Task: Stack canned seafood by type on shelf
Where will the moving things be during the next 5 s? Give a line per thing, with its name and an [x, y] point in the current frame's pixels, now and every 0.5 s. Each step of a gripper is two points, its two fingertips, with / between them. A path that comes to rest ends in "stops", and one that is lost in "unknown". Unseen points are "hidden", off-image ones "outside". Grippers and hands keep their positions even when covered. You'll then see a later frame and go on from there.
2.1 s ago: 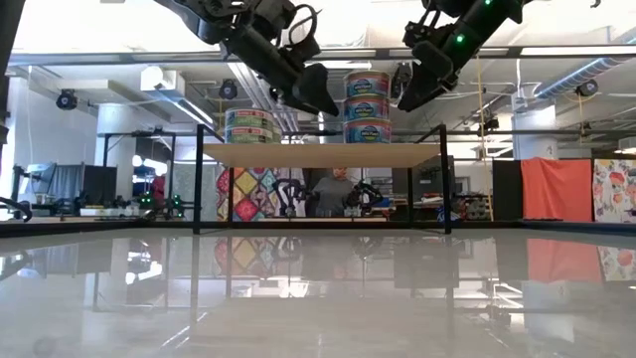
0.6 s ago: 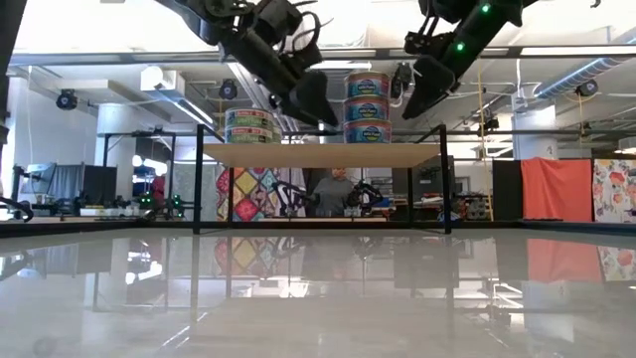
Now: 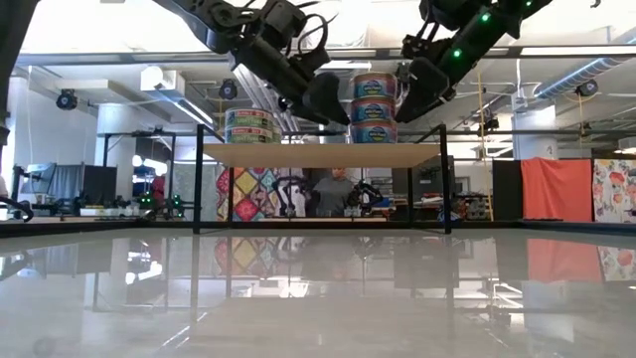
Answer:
robot's left gripper: [328, 122]/[347, 122] [322, 115]/[342, 115] [338, 48]/[346, 27] [272, 48]/outside [164, 13]/outside outside outside outside outside [152, 195]/[125, 209] [169, 130]/[153, 141]
robot's right gripper: [395, 122]/[401, 122] [393, 122]/[398, 123] [387, 130]/[393, 131] [412, 73]/[415, 83] outside/[411, 31] outside outside outside outside outside [379, 52]/[371, 36]

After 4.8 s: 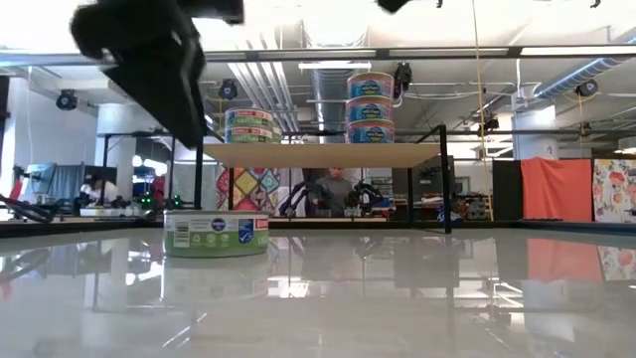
green light tuna can: [216, 234] [216, 234] [216, 234] [216, 234] [215, 234] [190, 234] [190, 234] [190, 234] [190, 234] [190, 234] [197, 234]
robot's left gripper: [205, 137]/[197, 149] [121, 176]/[110, 201] [150, 171]/[164, 183] [144, 234]/[167, 251] [138, 222]/[164, 251] [100, 195]/[119, 230] [98, 251]/[83, 266] [99, 254]/[70, 265] [92, 253]/[56, 264] [131, 254]/[89, 270] [173, 249]/[145, 267]
robot's right gripper: [398, 7]/[391, 1] [393, 121]/[381, 98] [387, 154]/[388, 148] [335, 197]/[339, 193] [262, 228]/[279, 224] [299, 211]/[309, 208] [293, 227]/[309, 219] [312, 239]/[327, 234] [292, 222]/[307, 217] [294, 233]/[313, 222] [289, 232]/[313, 222]

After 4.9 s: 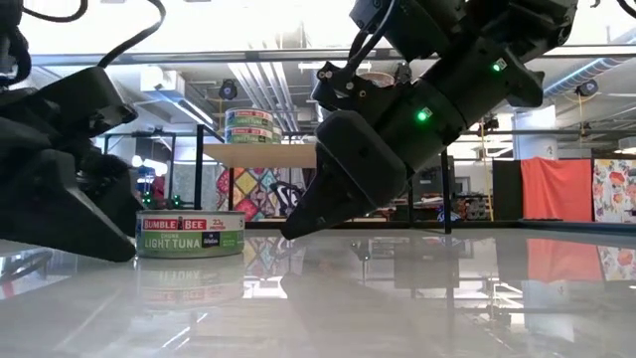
green light tuna can: [190, 234] [224, 235] [232, 235] [237, 191] [241, 147] [243, 118] [242, 99] [241, 79] [244, 88] [248, 96] [248, 99]
robot's left gripper: [163, 248]/[133, 267] [220, 256]/[210, 274] [237, 244]/[237, 257] [269, 236]/[271, 250] [255, 210]/[250, 200] [244, 104]/[257, 86] [231, 56]/[260, 50] [227, 77]/[258, 67] [232, 97]/[263, 89] [236, 109]/[267, 100] [235, 113]/[266, 106]
robot's right gripper: [290, 233]/[314, 222] [282, 230]/[305, 223] [283, 233]/[304, 225] [290, 243]/[309, 232] [317, 215]/[331, 203] [291, 48]/[301, 60] outside/[274, 5] outside/[277, 18] [248, 41]/[252, 48] [240, 78]/[242, 80] [237, 97]/[240, 99]

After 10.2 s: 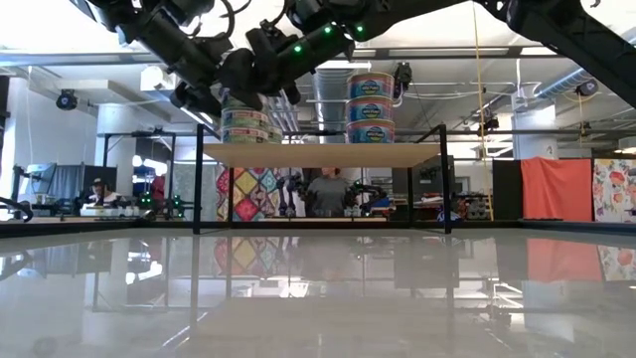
robot's left gripper: [233, 116]/[261, 107] [232, 116]/[259, 107] [231, 115]/[257, 107] [227, 114]/[253, 104] [226, 111]/[250, 100] [230, 114]/[255, 103] stops
robot's right gripper: [239, 103]/[241, 104] [241, 105]/[242, 106] [241, 105]/[242, 107] [241, 106]/[242, 107] [243, 107]/[244, 108] [238, 93]/[239, 94] [242, 103]/[243, 104] [247, 109]/[249, 110] [252, 114]/[253, 115] [256, 117]/[257, 117] [258, 119]/[259, 119]

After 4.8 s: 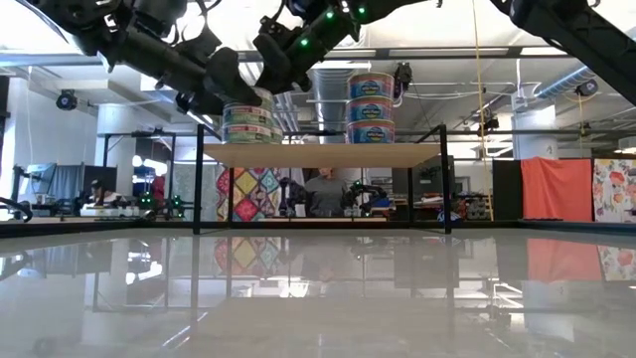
green light tuna can: [247, 116] [253, 117] [258, 119] [260, 119] [253, 120] stops
robot's left gripper: [240, 114]/[260, 104] [239, 114]/[260, 104] [237, 118]/[255, 113] [227, 101]/[238, 97] [214, 56]/[209, 27] [208, 61]/[190, 20] [205, 84]/[190, 44] [226, 98]/[213, 64] [209, 75]/[188, 42] [189, 117]/[171, 95] [176, 150]/[170, 141]
robot's right gripper: [257, 118]/[258, 118] [258, 119]/[259, 120] [259, 120]/[260, 121] [265, 127]/[266, 127] [255, 111]/[256, 112] [253, 15]/[254, 17] outside [435, 39]/[434, 41] [495, 58]/[493, 60] [492, 121]/[490, 123] [491, 127]/[490, 129]

